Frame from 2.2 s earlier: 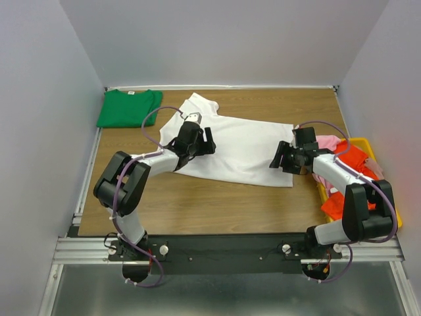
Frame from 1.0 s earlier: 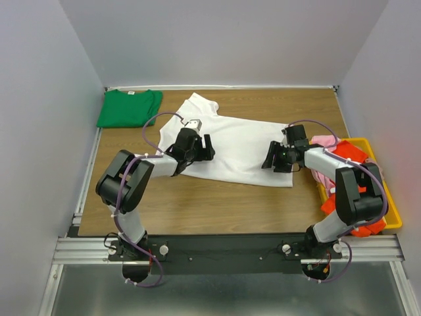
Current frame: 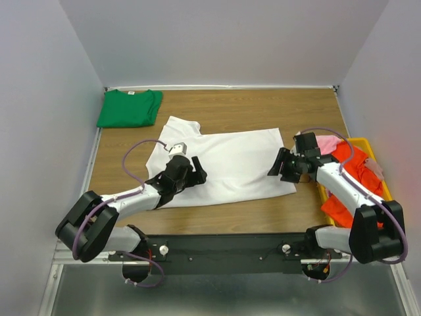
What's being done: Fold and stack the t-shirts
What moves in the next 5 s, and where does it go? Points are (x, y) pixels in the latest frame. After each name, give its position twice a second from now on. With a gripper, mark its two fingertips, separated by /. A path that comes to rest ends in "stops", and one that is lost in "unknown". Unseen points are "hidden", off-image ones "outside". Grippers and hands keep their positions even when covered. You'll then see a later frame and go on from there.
white t-shirt: (218, 167) (218, 167) (219, 171) (220, 178) (220, 179) (220, 179) (220, 179) (220, 179) (220, 179) (220, 179) (219, 176)
robot's left gripper: (190, 177)/(206, 174) (192, 167)/(209, 165) (193, 171)/(209, 168) (194, 173)/(211, 171) (176, 129)/(195, 126) (169, 119)/(188, 117) (170, 117)/(187, 116) (168, 123)/(178, 122) (171, 120)/(177, 120) (173, 124)/(178, 124) (177, 124)/(177, 124)
robot's right gripper: (269, 173)/(280, 178) (263, 166)/(274, 170) (267, 175)/(278, 179) (271, 176)/(283, 181) (275, 146)/(287, 150) (283, 142)/(289, 144) (284, 144)/(284, 144) stops

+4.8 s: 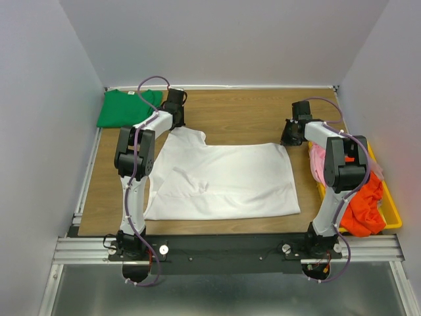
white t-shirt: (220, 179) (218, 170) (219, 147) (220, 149) (220, 155) stops
robot's left gripper: (176, 124)/(176, 124) (178, 113)/(178, 113) (177, 86)/(177, 86) (175, 112)/(175, 112) (171, 127)/(171, 127) (165, 149)/(173, 148) (171, 146)/(181, 144) (189, 134)/(199, 133) (202, 145)/(212, 144) (208, 147)/(218, 147) (198, 148)/(209, 146)
robot's right gripper: (282, 144)/(282, 144) (282, 142)/(282, 142) (283, 113)/(283, 113) (283, 124)/(283, 124) (286, 133)/(286, 133) (285, 143)/(290, 145) (282, 131)/(291, 134) (273, 138)/(281, 141) (272, 143)/(280, 146) stops

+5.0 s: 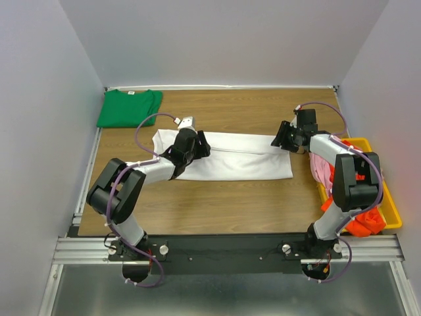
robot's left gripper: (198, 148)/(209, 146) (206, 154)/(218, 153) (206, 150)/(219, 149) (195, 158)/(207, 156) (196, 148)/(208, 147) (202, 137)/(214, 137) (209, 132)/(221, 133) (216, 127)/(227, 129) (218, 105)/(231, 108) (203, 154)/(217, 156) (190, 181)/(204, 181)
robot's right gripper: (272, 144)/(280, 147) (272, 144)/(280, 147) (269, 144)/(278, 147) (264, 151)/(273, 153) (265, 161)/(273, 164) (254, 177)/(262, 180) (242, 188)/(250, 191) (220, 193)/(229, 194) (228, 190)/(237, 191) (246, 202)/(256, 203) (249, 206)/(257, 207)

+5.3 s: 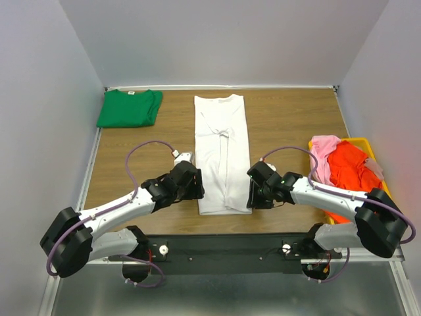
white t-shirt: (223, 155) (223, 155) (223, 155) (223, 156) (224, 157) (223, 152) (223, 146) (223, 141) (223, 136) (223, 129) (223, 125)
robot's left gripper: (190, 191)/(204, 191) (193, 207)/(205, 207) (198, 212)/(205, 212) (202, 213)/(202, 213) (202, 213)/(202, 213) (202, 204)/(202, 204) (209, 188)/(209, 188) (204, 170)/(204, 170) (203, 151)/(203, 151) (203, 142)/(203, 142) (192, 133)/(205, 130)
robot's right gripper: (248, 206)/(255, 207) (248, 209)/(252, 210) (250, 211)/(251, 211) (249, 211)/(249, 211) (251, 213)/(251, 213) (249, 199)/(249, 199) (250, 178)/(250, 178) (250, 161)/(250, 161) (249, 141)/(249, 141) (247, 131)/(247, 131) (239, 119)/(251, 120)

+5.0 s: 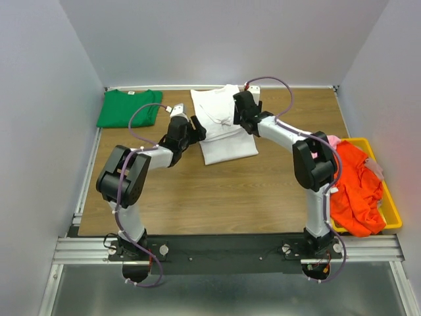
white t-shirt: (223, 125) (223, 125) (223, 125) (227, 127) (231, 139) (237, 156) (239, 162) stops
robot's left gripper: (192, 133)/(205, 130) (195, 147)/(207, 145) (203, 158)/(214, 157) (209, 161)/(209, 161) (211, 159)/(211, 159) (206, 196)/(216, 196) (193, 177)/(204, 175) (200, 170)/(209, 169) (206, 166)/(213, 166) (212, 168)/(212, 168) (213, 168)/(213, 168)
robot's right gripper: (239, 119)/(251, 120) (243, 126)/(257, 127) (251, 146)/(261, 147) (253, 151)/(253, 151) (258, 162)/(258, 162) (261, 198)/(265, 199) (259, 171)/(266, 173) (260, 169)/(266, 170) (259, 168)/(263, 168) (258, 167)/(261, 168) (261, 166)/(261, 166)

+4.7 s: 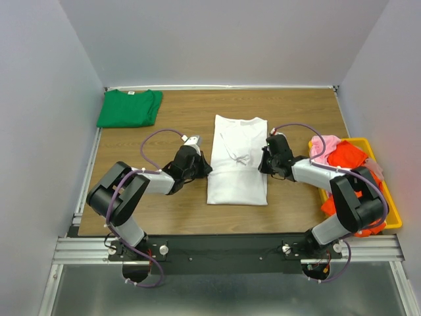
white t-shirt: (239, 162) (241, 160) (241, 161) (241, 161) (243, 160) (244, 159) (245, 158) (244, 155) stops
robot's left gripper: (212, 168)/(212, 168) (213, 165)/(213, 165) (216, 160)/(216, 160) (216, 161)/(216, 161) (217, 161)/(217, 161) (223, 153)/(223, 153) (224, 153)/(224, 153) (220, 151)/(220, 151) (217, 150)/(218, 150) (203, 155)/(214, 155) (203, 172)/(214, 173)
robot's right gripper: (260, 168)/(260, 168) (261, 163)/(261, 163) (262, 168)/(263, 168) (262, 169)/(262, 169) (268, 165)/(268, 165) (272, 165)/(272, 165) (275, 168)/(275, 168) (273, 164)/(273, 164) (268, 162)/(272, 162) (260, 167)/(273, 169) (258, 194)/(267, 196)

